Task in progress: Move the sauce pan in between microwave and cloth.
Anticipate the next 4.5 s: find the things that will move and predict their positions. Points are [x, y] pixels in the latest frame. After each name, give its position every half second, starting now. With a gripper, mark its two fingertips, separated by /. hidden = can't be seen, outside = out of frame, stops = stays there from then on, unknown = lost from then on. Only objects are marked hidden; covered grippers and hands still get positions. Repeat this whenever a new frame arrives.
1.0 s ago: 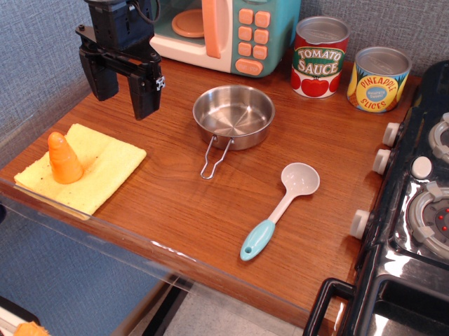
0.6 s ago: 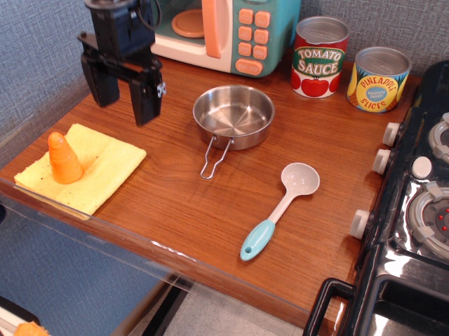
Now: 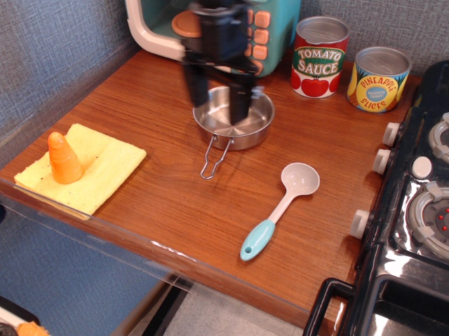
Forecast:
steel sauce pan: [234, 119] [233, 119] [230, 118] [217, 121] [214, 125] [202, 96] [156, 65] [132, 72] [114, 90] [116, 91]
black robot gripper: [200, 105]/[238, 123] [238, 109]/[276, 128] [233, 125]/[262, 141] [238, 141]/[249, 147] [240, 146]/[247, 150] [232, 113]/[240, 117] [190, 79]/[198, 83] [165, 84]/[174, 87] [145, 98]/[154, 100] [143, 100]/[161, 102]

